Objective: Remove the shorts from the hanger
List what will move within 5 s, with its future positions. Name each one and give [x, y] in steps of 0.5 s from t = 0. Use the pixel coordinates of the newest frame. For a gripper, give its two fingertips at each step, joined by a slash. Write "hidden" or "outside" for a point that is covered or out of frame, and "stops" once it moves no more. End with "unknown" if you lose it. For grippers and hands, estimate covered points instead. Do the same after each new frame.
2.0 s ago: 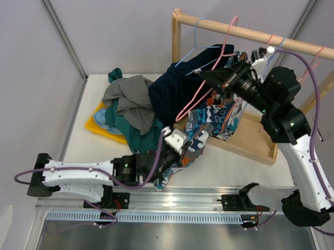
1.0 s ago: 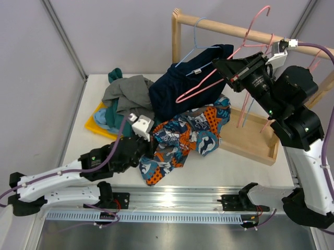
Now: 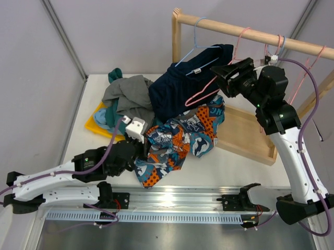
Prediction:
colorful patterned shorts: [180, 140] [140, 131] [114, 105] [114, 96] [132, 106] [131, 104] [130, 102] [129, 101] [129, 100] [127, 98] [125, 97]
navy blue shorts: [188, 85] [191, 86] [190, 90] [189, 91] [189, 91] [189, 91] [189, 91] [190, 91] [198, 95] [206, 106] [204, 112]
pink wire hanger: [225, 73] [235, 73] [234, 74] [231, 72] [231, 70] [231, 71] [232, 72] [232, 73] [237, 76] [246, 81] [247, 80]
light blue wire hanger: [196, 56] [196, 56] [196, 56] [196, 56] [196, 56] [196, 56] [196, 56] [197, 55] [211, 53] [227, 56] [223, 62]
robot's left gripper: [152, 140]/[152, 140] [108, 94]/[108, 94] [67, 45]/[67, 45] [92, 26]/[92, 26] [118, 67]/[136, 65] [104, 87]/[125, 86] [105, 123]/[125, 123] [107, 122]/[127, 123] [112, 119]/[131, 122] [158, 119]/[169, 133] [176, 114]/[184, 126]
robot's right gripper: [213, 68]/[215, 78] [228, 70]/[235, 86] [248, 86]/[258, 100] [240, 95]/[252, 107] [236, 87]/[247, 94] [191, 59]/[201, 64] [182, 55]/[192, 60] [178, 57]/[180, 58] [190, 62]/[190, 62] [204, 65]/[204, 65] [199, 72]/[199, 72]

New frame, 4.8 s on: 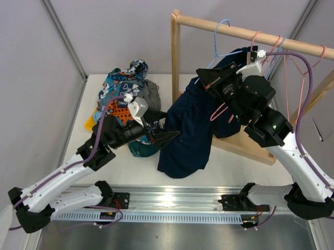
colorful patterned shorts: [125, 97] [125, 97] [125, 97] [125, 97] [126, 99] [126, 99] [126, 99] [126, 99] [130, 103] [130, 106] [131, 109]
navy blue shorts: [204, 115] [206, 109] [187, 126] [193, 128] [185, 130] [164, 130] [153, 137] [152, 137] [135, 113] [109, 82] [124, 107]
pink wire hanger: [243, 81] [254, 78] [250, 79] [255, 78] [256, 77] [256, 80] [256, 81] [254, 78] stops
light blue wire hanger: [220, 60] [227, 65] [220, 78] [214, 81] [190, 98] [210, 75] [212, 56] [210, 65] [211, 63] [217, 72] [214, 66]
robot's left gripper: [168, 115]/[179, 131] [185, 119]/[185, 119] [149, 140]/[149, 140] [168, 142]/[168, 142] [169, 99]/[169, 99] [140, 112]/[140, 112] [127, 122]/[127, 122] [126, 121]/[126, 121] [112, 78]/[112, 78] [80, 14]/[80, 14] [127, 90]/[127, 90]
robot's right gripper: [199, 70]/[199, 70] [206, 75]/[206, 75] [210, 76]/[210, 76] [205, 77]/[205, 77] [178, 96]/[178, 96] [195, 76]/[195, 76] [199, 51]/[199, 51] [198, 66]/[198, 66] [201, 74]/[211, 87] [231, 96]/[240, 108] [232, 106]/[242, 117]

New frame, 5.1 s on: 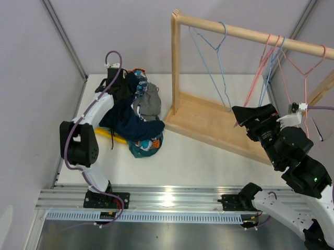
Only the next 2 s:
navy blue shorts: [126, 112] [125, 108] [122, 106] stops
robot's left gripper: [126, 93]/[127, 93] [94, 60]/[115, 54] [94, 124]/[114, 124] [93, 131]/[113, 130] [93, 131]/[113, 129]
robot's right gripper: [233, 107]/[243, 118] [240, 108]/[251, 118] [229, 136]/[242, 140] [236, 140]/[250, 144] [239, 137]/[253, 143]

